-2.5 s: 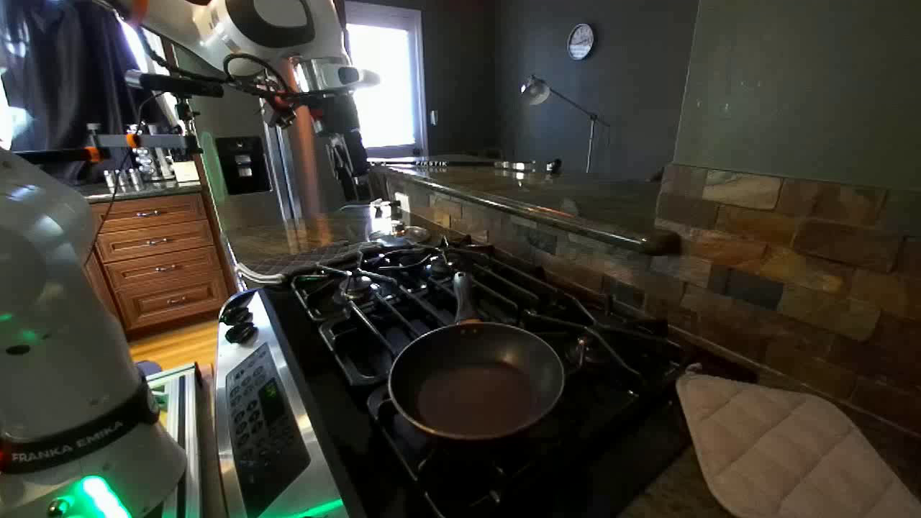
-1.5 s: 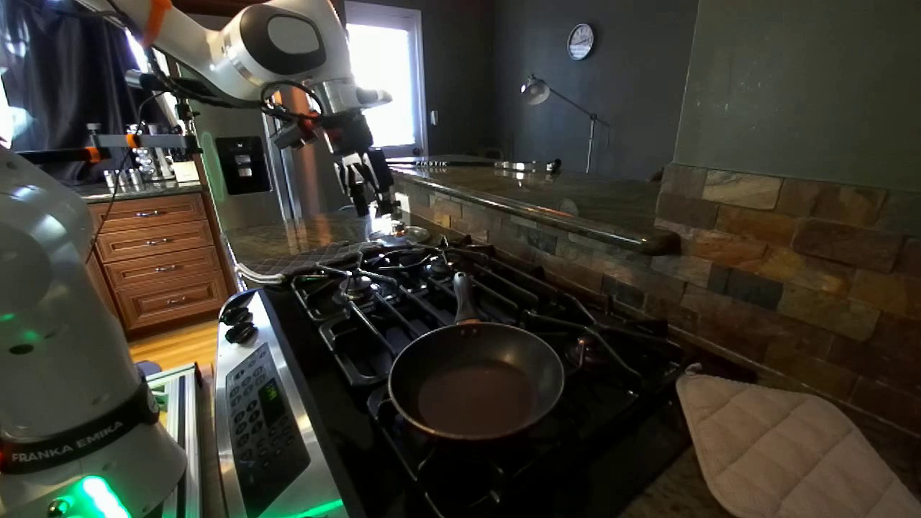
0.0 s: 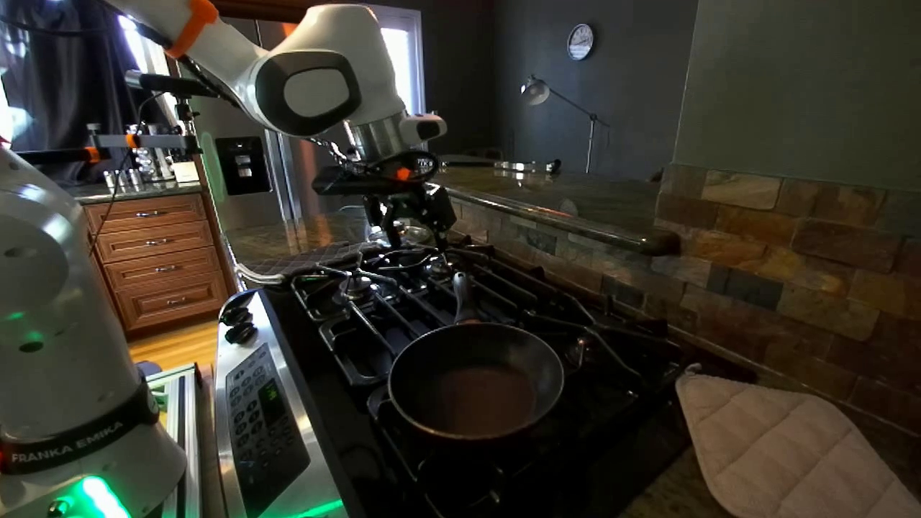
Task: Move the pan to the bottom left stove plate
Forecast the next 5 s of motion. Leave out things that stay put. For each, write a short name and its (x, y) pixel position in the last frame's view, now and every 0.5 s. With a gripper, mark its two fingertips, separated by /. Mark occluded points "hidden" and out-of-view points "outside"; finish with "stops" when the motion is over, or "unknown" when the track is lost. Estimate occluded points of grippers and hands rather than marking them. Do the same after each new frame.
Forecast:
black frying pan: (475, 377) (475, 377) (475, 377) (475, 377) (475, 377) (475, 377) (475, 377) (475, 377) (460, 380) (455, 374) (455, 348)
gripper: (442, 249)/(399, 247) (426, 277)/(378, 269) (430, 276)/(380, 269) (449, 272)/(395, 273) (467, 279)/(412, 283) (484, 293)/(428, 295) (490, 301)/(436, 303) (482, 310)/(451, 310) (480, 310)/(461, 311) (479, 307)/(461, 307) (470, 278)/(453, 280)

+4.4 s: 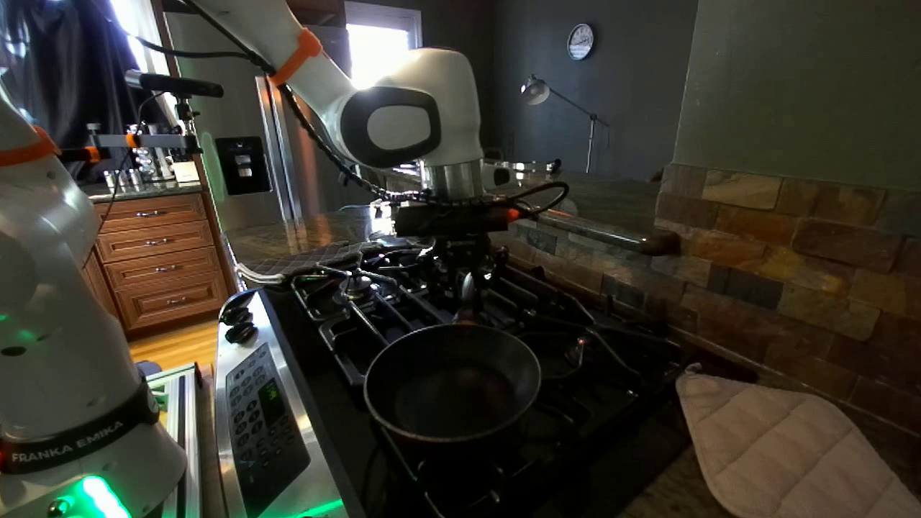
black frying pan: (453, 380) (458, 353) (444, 332) (430, 313) (422, 301) (418, 297) (408, 284) (399, 272) stops
gripper: (479, 309)/(461, 310) (473, 283)/(456, 286) (451, 267)/(435, 269) (429, 256)/(414, 260) (415, 249)/(400, 253) (415, 250)/(400, 253) (401, 241)/(387, 245) (388, 232)/(375, 236) stops

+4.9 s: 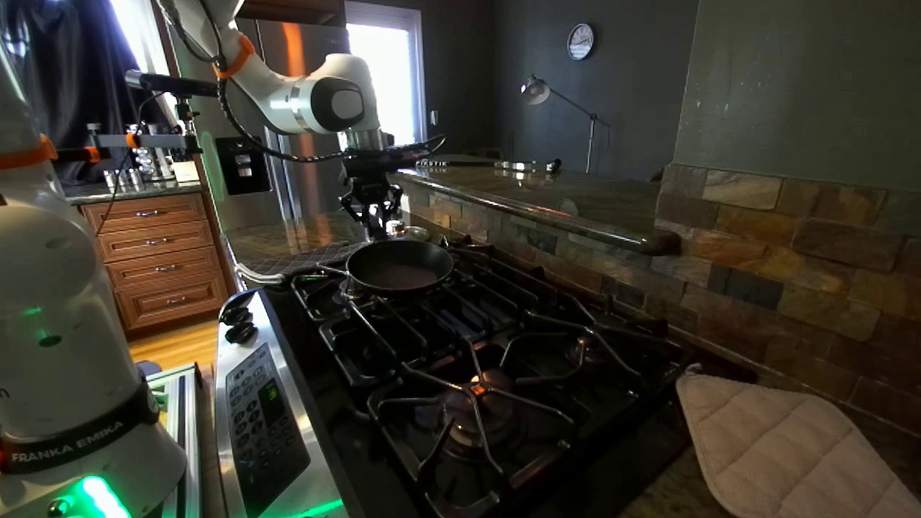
black frying pan: (399, 266) (399, 266) (388, 265) (375, 265) (368, 262) (362, 259) (356, 258) (353, 257) stops
gripper: (386, 232)/(373, 235) (385, 232)/(373, 235) (377, 231)/(365, 234) (372, 230)/(359, 233) (368, 226)/(355, 228) (362, 228)/(350, 230) (358, 232)/(345, 233) (358, 228)/(345, 229) (359, 224)/(347, 226) (357, 226)/(344, 227) (367, 217)/(335, 221)

